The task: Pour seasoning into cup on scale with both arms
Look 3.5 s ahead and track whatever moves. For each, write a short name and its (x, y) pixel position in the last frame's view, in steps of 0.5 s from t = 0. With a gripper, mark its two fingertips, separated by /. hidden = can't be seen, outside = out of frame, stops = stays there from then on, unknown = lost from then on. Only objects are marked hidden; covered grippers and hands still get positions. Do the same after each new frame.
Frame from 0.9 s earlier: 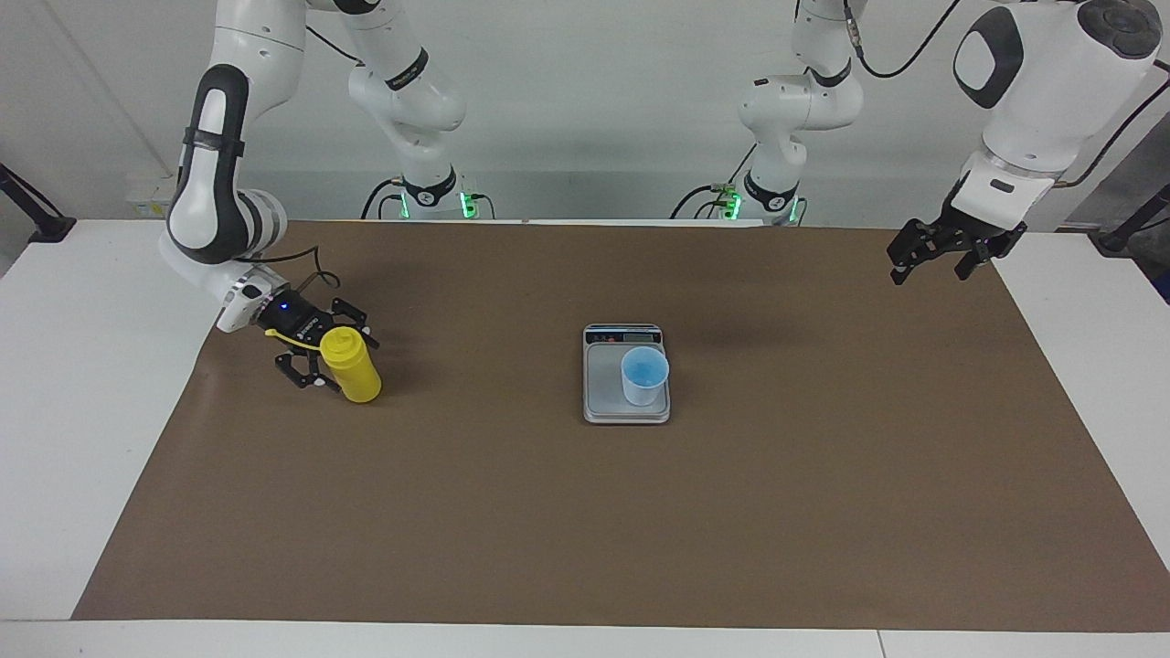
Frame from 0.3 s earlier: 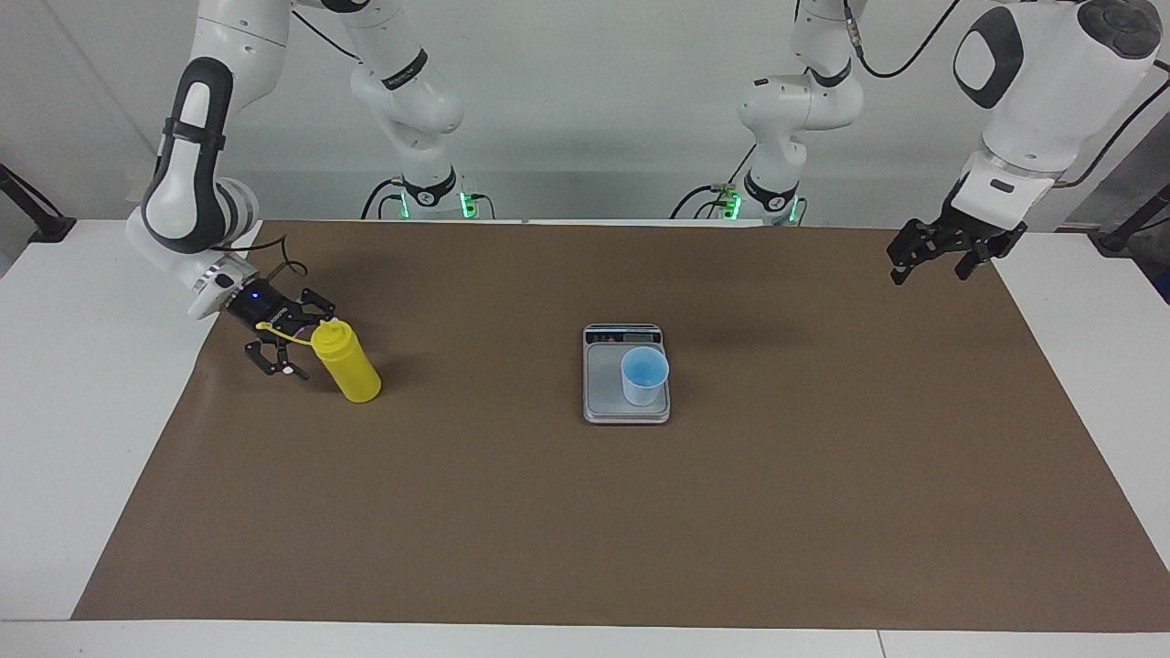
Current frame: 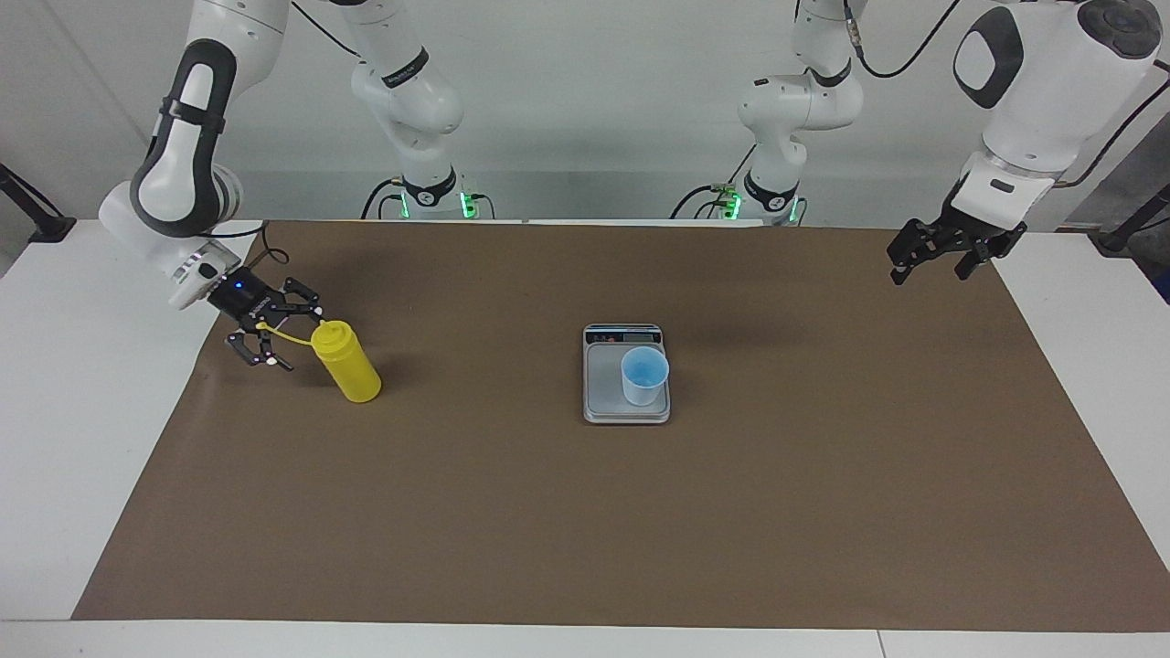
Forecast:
robot's right gripper: (293, 368)/(328, 330) (260, 342)/(302, 303) (253, 308)/(306, 276) (263, 279)/(324, 263) (262, 249)/(328, 251) (248, 235)/(318, 242) (261, 239)/(324, 254) (273, 245)/(334, 258)

